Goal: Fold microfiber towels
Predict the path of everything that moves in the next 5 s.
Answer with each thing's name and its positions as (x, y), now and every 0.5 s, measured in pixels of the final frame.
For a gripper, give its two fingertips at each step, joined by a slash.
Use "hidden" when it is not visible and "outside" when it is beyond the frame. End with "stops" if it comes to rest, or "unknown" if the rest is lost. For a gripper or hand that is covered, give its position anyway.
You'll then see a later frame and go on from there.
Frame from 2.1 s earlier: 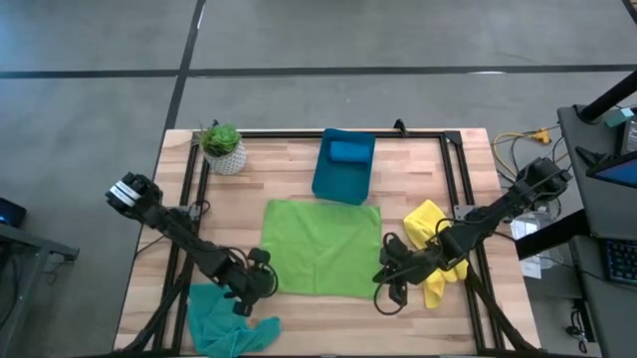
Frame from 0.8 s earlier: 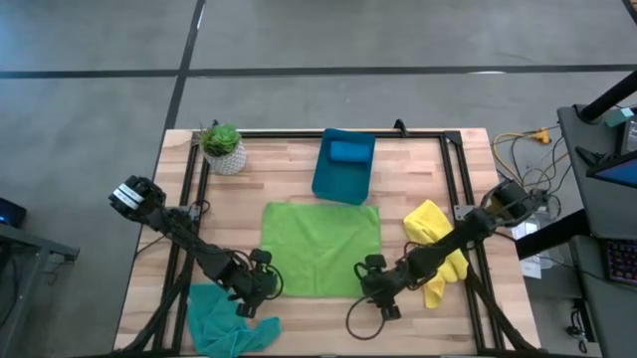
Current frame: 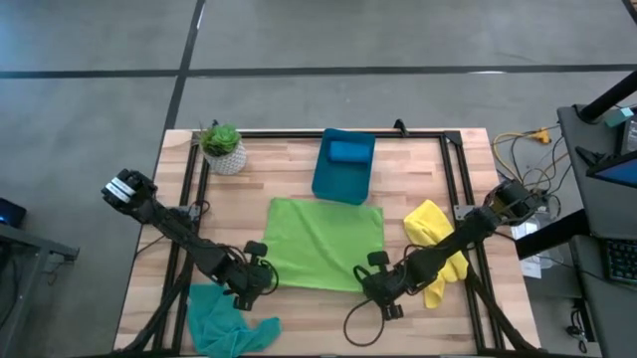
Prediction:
robot's left gripper: (266, 280)/(266, 280) (261, 295)/(261, 295) (269, 285)/(269, 285) (272, 265)/(272, 265) (274, 247)/(274, 247) (277, 236)/(277, 236) (275, 234)/(275, 234) (270, 231)/(270, 231) (269, 218)/(270, 222) (272, 226)/(273, 234) (266, 254)/(266, 254)
robot's right gripper: (370, 291)/(370, 291) (373, 298)/(373, 298) (373, 297)/(373, 297) (375, 274)/(375, 274) (370, 256)/(370, 256) (369, 242)/(369, 242) (371, 237)/(371, 237) (369, 232)/(369, 232) (370, 226)/(370, 224) (364, 225)/(367, 218) (351, 245)/(353, 240)

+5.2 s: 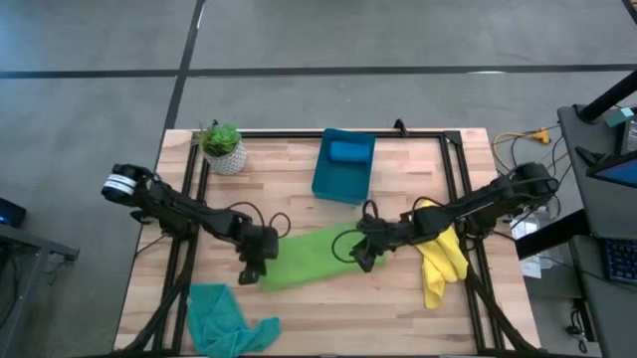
green microfiber towel: (320, 256) (320, 256) (320, 260) (318, 262) (318, 262) (320, 263) (326, 273) stops
robot's left gripper: (265, 274)/(265, 274) (280, 259)/(280, 259) (279, 259)/(279, 259) (280, 274)/(280, 274) (279, 264)/(279, 264) (275, 267)/(275, 267) (293, 298)/(293, 298) (275, 284)/(275, 284) (259, 281)/(259, 281) (268, 285)/(268, 285) (307, 279)/(307, 279)
robot's right gripper: (349, 253)/(352, 249) (352, 248)/(356, 245) (351, 241)/(351, 241) (344, 226)/(344, 226) (327, 264)/(327, 264) (333, 278)/(333, 278) (333, 314)/(333, 314) (322, 338)/(321, 331) (325, 341)/(319, 326) (327, 335)/(323, 326) (325, 333)/(325, 333)

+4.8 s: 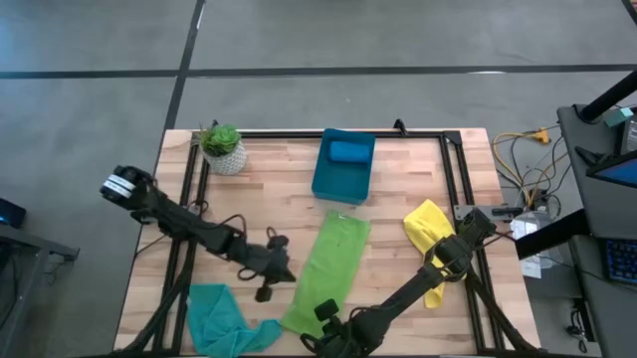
green microfiber towel: (325, 275) (326, 275) (327, 274) (328, 271) (330, 266) (332, 259) (334, 252) (337, 249) (339, 246) (341, 240) (342, 239)
robot's left gripper: (296, 279)/(296, 279) (308, 280)/(308, 280) (305, 281)/(305, 281) (305, 281)/(305, 281) (315, 259)/(315, 259) (313, 263)/(313, 263) (315, 259)/(315, 259) (317, 253)/(317, 253) (317, 251)/(317, 251) (320, 238)/(320, 238) (316, 245)/(316, 245)
robot's right gripper: (326, 334)/(325, 331) (325, 333)/(325, 333) (320, 326)/(320, 326) (327, 311)/(327, 311) (328, 296)/(328, 295) (338, 271)/(338, 271) (352, 248)/(352, 248) (353, 239)/(353, 239) (354, 231)/(354, 231) (353, 223)/(353, 223) (350, 229)/(350, 229)

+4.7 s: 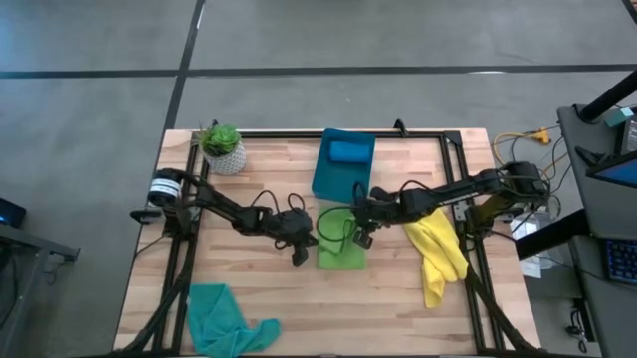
green microfiber towel: (341, 237) (342, 241) (342, 246) (342, 249) (341, 249) (340, 248) (340, 246) (339, 244) stops
robot's left gripper: (317, 242)/(317, 242) (318, 242)/(318, 242) (325, 245)/(325, 245) (323, 262)/(323, 262) (322, 264)/(322, 264) (322, 264)/(322, 264) (321, 265)/(321, 265) (322, 264)/(322, 264) (321, 256)/(321, 256) (324, 249)/(324, 249) (329, 248)/(329, 248)
robot's right gripper: (356, 220)/(356, 220) (349, 244)/(349, 244) (345, 260)/(345, 260) (347, 236)/(347, 236) (348, 224)/(348, 224) (347, 218)/(347, 218) (344, 212)/(345, 211) (343, 214)/(347, 208) (346, 249)/(350, 242) (347, 258)/(349, 255) (345, 263)/(347, 261)

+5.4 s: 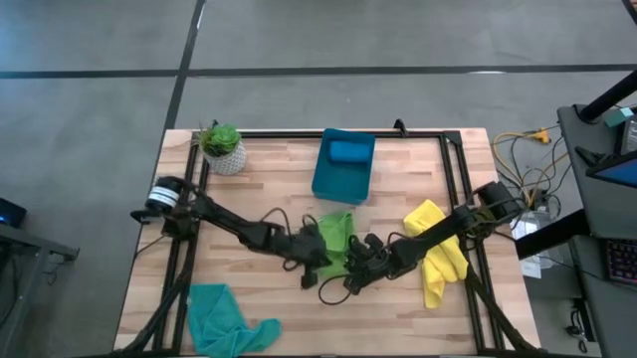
robot's left gripper: (331, 263)/(331, 263) (334, 251)/(334, 251) (325, 219)/(325, 219) (321, 216)/(321, 216) (327, 231)/(327, 231) (305, 209)/(305, 209) (326, 262)/(326, 262) (312, 272)/(312, 272) (313, 286)/(311, 290) (312, 279)/(308, 294) (313, 268)/(311, 281)
robot's right gripper: (345, 264)/(347, 262) (345, 266)/(346, 263) (345, 267)/(347, 264) (346, 267)/(347, 264) (346, 267)/(347, 265) (343, 272)/(344, 269) (345, 246)/(346, 243) (349, 252)/(350, 249) (353, 282)/(351, 272) (356, 288)/(352, 274) (352, 288)/(348, 275)

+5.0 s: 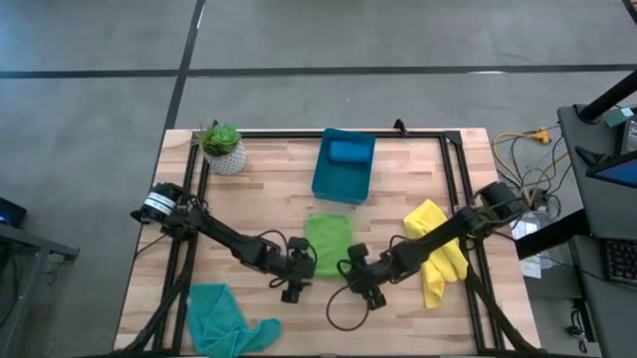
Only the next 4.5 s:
green microfiber towel: (327, 247) (324, 246) (321, 246) (321, 251) (320, 257) (319, 256) (316, 255) stops
robot's left gripper: (313, 268)/(311, 281) (311, 272)/(310, 278) (310, 272)/(309, 277) (311, 278)/(311, 278) (306, 263)/(306, 263) (301, 258)/(301, 258) (296, 254)/(296, 254) (297, 247)/(298, 253) (295, 230)/(299, 239) (297, 235)/(298, 237)
robot's right gripper: (352, 288)/(348, 275) (345, 277)/(343, 262) (348, 271)/(347, 261) (354, 281)/(354, 281) (349, 267)/(349, 267) (343, 255)/(343, 255) (333, 247)/(333, 247) stops

